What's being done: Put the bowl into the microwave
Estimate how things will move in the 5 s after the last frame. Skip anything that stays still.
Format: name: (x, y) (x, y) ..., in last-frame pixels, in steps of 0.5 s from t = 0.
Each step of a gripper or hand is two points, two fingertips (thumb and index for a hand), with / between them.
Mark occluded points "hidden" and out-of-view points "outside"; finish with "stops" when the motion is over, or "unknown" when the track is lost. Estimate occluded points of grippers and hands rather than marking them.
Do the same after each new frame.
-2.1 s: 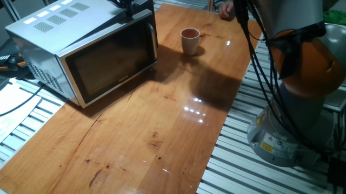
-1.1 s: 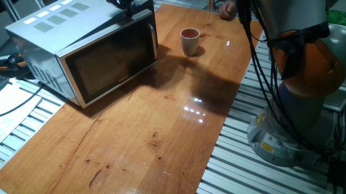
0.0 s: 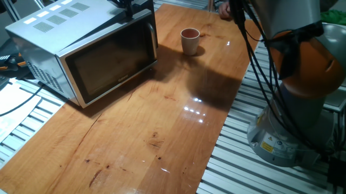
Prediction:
black robot gripper: (129, 18)/(131, 16) (129, 18)/(131, 16) (129, 18)/(131, 16) (128, 16)/(131, 15) (127, 10)/(130, 8) (127, 9)/(130, 7) (128, 8)/(131, 7) (130, 10)/(133, 8) (132, 12)/(135, 10) (134, 19)/(137, 17) (136, 26)/(140, 25)
human hand on the left: (229, 17)/(222, 17) outside outside outside (179, 19)/(153, 15) (175, 22)/(149, 20) (175, 24)/(149, 22) (176, 24)/(151, 23) (177, 23)/(152, 24) (193, 19)/(174, 18) (212, 13)/(202, 11)

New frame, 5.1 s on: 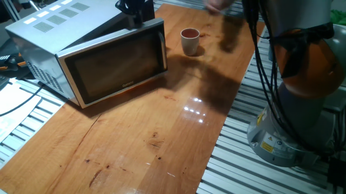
microwave door: (117, 63) (118, 63) (118, 63) (118, 64) (120, 66) (121, 69) (122, 70) (121, 68) (120, 66) stops
black robot gripper: (137, 28)/(140, 26) (137, 28)/(140, 27) (137, 28)/(140, 27) (137, 29)/(141, 27) (138, 32)/(142, 31) (139, 36)/(143, 34) (140, 37)/(143, 35) (138, 32)/(141, 31) (136, 28)/(140, 26) (137, 28)/(140, 27) (138, 31)/(141, 29)
human hand on the left: (216, 12)/(208, 9) (219, 13)/(212, 12) (222, 15)/(217, 15) (225, 17)/(221, 18) (220, 11)/(213, 11) (215, 6)/(204, 4) (213, 9)/(201, 8) (213, 13)/(201, 13) (213, 16)/(201, 19) (213, 17)/(201, 21) (213, 18)/(202, 22)

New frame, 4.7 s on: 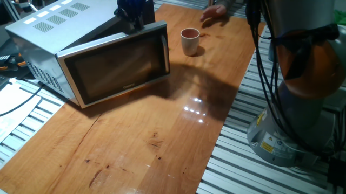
microwave door: (119, 65) (120, 66) (120, 67) (121, 68) (122, 69) (123, 71) (123, 72) (123, 73) (123, 78) (122, 84) (121, 89)
black robot gripper: (138, 30)/(141, 28) (138, 31)/(141, 30) (138, 33)/(141, 31) (138, 35)/(141, 33) (138, 40)/(142, 38) (140, 43)/(144, 41) (139, 44)/(143, 42) (138, 45)/(142, 43) (137, 49)/(141, 47) (137, 54)/(140, 52) (136, 58)/(140, 56)
human hand on the left: (213, 17)/(201, 20) (213, 18)/(202, 23) (214, 19)/(203, 25) (214, 20)/(204, 27) outside (214, 14)/(203, 12) outside outside outside outside outside

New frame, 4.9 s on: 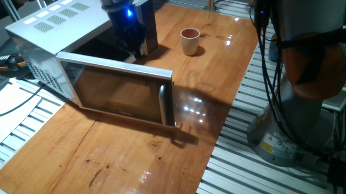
cream mug with red interior: (190, 41) (190, 41) (190, 41) (190, 41) (190, 41) (190, 41) (190, 41) (190, 41) (191, 41) (194, 44) (191, 52)
black robot gripper: (136, 58)/(139, 56) (136, 57)/(140, 55) (136, 65)/(139, 63) (134, 63)/(138, 61) (137, 52)/(140, 50) (144, 44)/(147, 42) (148, 39)/(151, 36) (148, 35)/(151, 33) (152, 32)/(155, 30) (160, 33)/(163, 31) (163, 33)/(167, 32)
human hand on the left: outside outside outside outside outside outside outside (90, 36)/(92, 45) (205, 23)/(197, 22) (208, 40)/(201, 38) (210, 53)/(200, 53)

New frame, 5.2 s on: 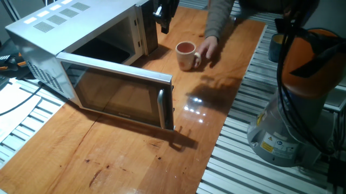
cream mug with red interior: (187, 56) (179, 61) stops
black robot gripper: (164, 33)/(167, 32) (161, 33)/(164, 31) (159, 33)/(162, 31) (151, 34)/(155, 32) (148, 35)/(151, 33) (148, 34)/(151, 33) (148, 34)/(152, 32) (148, 34)/(152, 32) (146, 34)/(150, 33) (139, 39)/(142, 37) (130, 45)/(133, 43)
human hand on the left: (208, 58)/(197, 59) (204, 62)/(190, 63) (207, 60)/(189, 63) (208, 53)/(196, 58) (197, 45)/(190, 47) (210, 37)/(203, 40) (195, 11)/(187, 13) (167, 3)/(161, 4) outside outside outside

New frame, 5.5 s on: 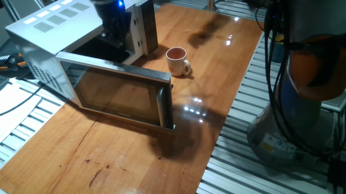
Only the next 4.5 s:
black robot gripper: (121, 50)/(124, 48) (129, 44)/(133, 42) (134, 40)/(138, 39) (135, 40)/(138, 39) (137, 38)/(141, 37) (146, 38)/(150, 37) (157, 39)/(163, 33) (159, 40)/(164, 35) stops
human hand on the right: outside outside outside outside outside outside outside (208, 4)/(204, 20) (205, 6)/(200, 33) (204, 8)/(197, 34)

